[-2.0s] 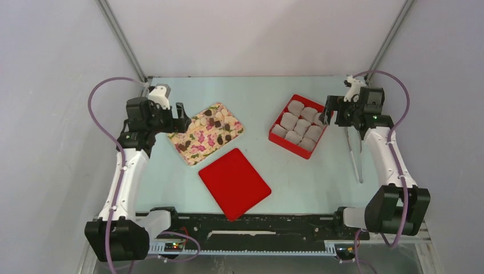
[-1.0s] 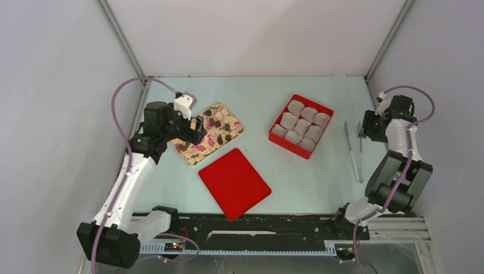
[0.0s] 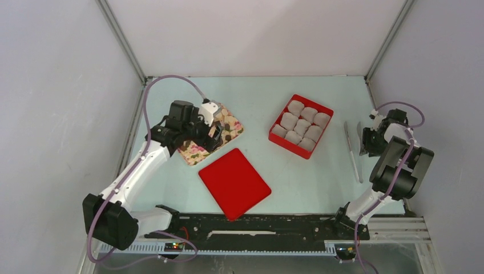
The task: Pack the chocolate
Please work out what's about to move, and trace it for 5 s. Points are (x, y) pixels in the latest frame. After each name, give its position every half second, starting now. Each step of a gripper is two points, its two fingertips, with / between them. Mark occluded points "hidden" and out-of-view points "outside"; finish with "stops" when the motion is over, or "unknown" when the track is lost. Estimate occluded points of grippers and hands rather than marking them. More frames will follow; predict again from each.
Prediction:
metal tongs with white handle: (355, 151) (357, 149) (327, 151) (304, 162) (304, 163) (295, 170) (291, 161) (288, 150) (286, 146) (287, 142) (287, 140)
robot's left gripper: (207, 132)/(221, 143) (231, 124)/(241, 141) (267, 120)/(267, 140) (275, 131)/(271, 149) (269, 149)/(266, 159) (265, 163)/(265, 163) (260, 161)/(260, 161) (261, 150)/(261, 150) (260, 144)/(260, 144) (261, 133)/(261, 133) (261, 132)/(261, 132)
robot's right gripper: (361, 154)/(368, 155) (361, 160)/(361, 160) (334, 142)/(334, 142) (307, 158)/(307, 158) (306, 157)/(306, 157) (301, 162)/(307, 150) (288, 153)/(294, 137) (285, 158)/(288, 142) (285, 160)/(287, 146) (283, 158)/(284, 147) (285, 154)/(285, 144)

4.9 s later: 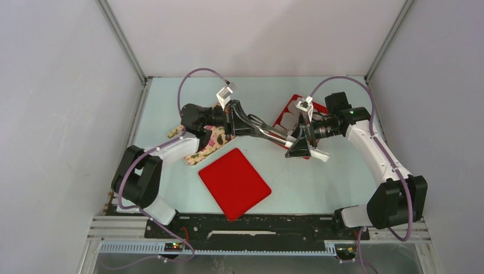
metal tongs with white handle: (287, 140) (287, 139) (288, 139) (289, 137) (288, 135) (276, 122) (258, 117) (247, 116) (226, 120) (226, 123) (224, 125)
robot's left gripper: (261, 132)/(261, 132) (261, 132)/(261, 132) (262, 132)/(262, 132) (263, 129)/(262, 132) (232, 125)/(241, 136) (176, 118)/(192, 123) (158, 126)/(178, 129) (161, 132)/(181, 135) (149, 135)/(171, 136) stops
robot's right gripper: (285, 154)/(285, 144) (284, 152)/(284, 142) (285, 149)/(286, 140) (286, 144)/(287, 142) (289, 142)/(292, 139) (276, 129)/(280, 123) (257, 125)/(261, 120) (247, 122)/(251, 117) (225, 126)/(229, 119) (225, 131)/(230, 125) (225, 132)/(229, 127)

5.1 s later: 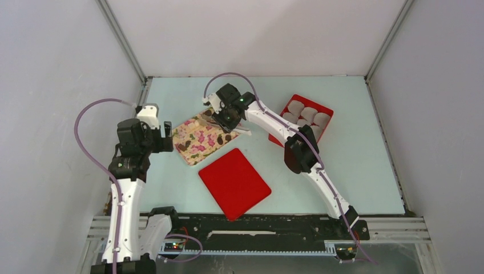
metal tongs with white handle: (224, 126) (234, 118) (284, 109) (312, 112) (316, 114) (313, 115) (313, 113) (314, 106) (270, 116) (257, 121) (254, 128)
white oval chocolate: (203, 121) (211, 114) (260, 100) (293, 102) (298, 105) (296, 107) (296, 110) (296, 110) hidden hidden hidden
robot's left gripper: (149, 136)/(171, 137) (153, 137)/(174, 138) (170, 135)/(188, 138) (176, 136)/(192, 139) stops
robot's right gripper: (225, 132)/(229, 127) (227, 123)/(231, 118) (285, 114)/(290, 111) (313, 118)/(319, 116) (314, 120)/(319, 118) (312, 119)/(317, 117) (311, 120)/(317, 117) (311, 112)/(317, 110) (268, 123)/(272, 118) (257, 129)/(261, 124) (256, 134)/(260, 128)

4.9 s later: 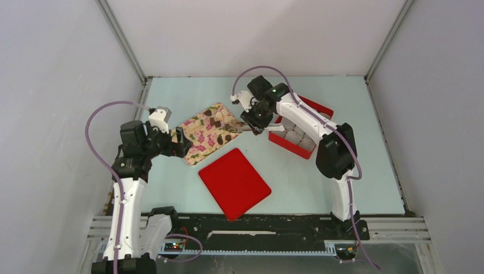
metal tongs with white handle: (254, 127) (256, 131) (256, 132) (261, 124) (301, 118) (326, 122) (325, 121) (324, 120) (322, 119) (312, 116) (263, 112)
white chocolate piece: (233, 132) (233, 132) (233, 132) (237, 125) (276, 112) (304, 113) (306, 115) (306, 116) (307, 117) (307, 117) hidden
robot's left gripper: (173, 138)/(192, 142) (173, 138)/(192, 142) (173, 138)/(192, 142) (174, 138)/(192, 142) (179, 138)/(196, 142) (190, 144)/(206, 150) (189, 144)/(206, 150) (189, 144)/(206, 151) (189, 144)/(206, 151) (187, 143)/(204, 150) (178, 141)/(197, 147)
robot's right gripper: (255, 134)/(260, 128) (256, 137)/(261, 131) (257, 139)/(261, 134) (261, 132)/(264, 127) (298, 123)/(304, 120) (325, 127)/(331, 124) (323, 126)/(329, 124) (323, 125)/(328, 123) (322, 125)/(329, 122) (310, 119)/(316, 116) (261, 117)/(265, 113)

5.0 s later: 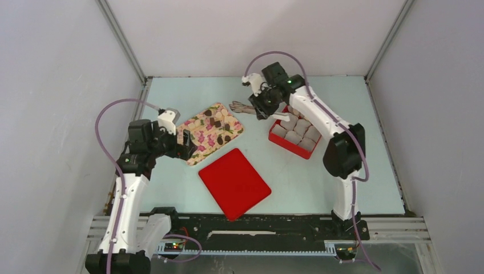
metal tongs with white handle: (259, 112) (251, 120) (251, 120) (250, 122) (249, 122) (267, 114) (316, 122) (338, 125) (333, 124) (328, 121) (279, 109)
white chocolate piece: (225, 112) (225, 112) (225, 112) (225, 112) (225, 112) (241, 106) (295, 113) (323, 116) (318, 119) (319, 122) hidden
robot's right gripper: (259, 118)/(263, 114) (250, 127)/(254, 122) (252, 127)/(256, 122) (251, 129)/(255, 123) (251, 132)/(255, 127) (263, 116)/(267, 110) (316, 129)/(322, 125) (335, 129)/(342, 127) (333, 130)/(340, 127) (329, 127)/(336, 123) (278, 114)/(282, 109)

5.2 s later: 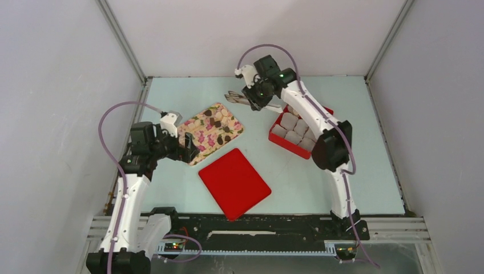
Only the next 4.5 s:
metal tongs with white handle: (253, 103) (244, 114) (245, 118) (245, 123) (246, 124) (255, 122) (295, 122) (312, 125) stops
white chocolate piece: (219, 117) (219, 117) (219, 117) (219, 117) (220, 117) (229, 118) (271, 113) (289, 114) (288, 118) (290, 126)
robot's right gripper: (253, 108)/(257, 104) (244, 120)/(248, 115) (245, 126)/(250, 120) (245, 130)/(250, 124) (246, 132)/(250, 127) (252, 126)/(256, 121) (296, 126)/(302, 122) (310, 129)/(316, 126) (307, 130)/(313, 128) (306, 131)/(313, 128)

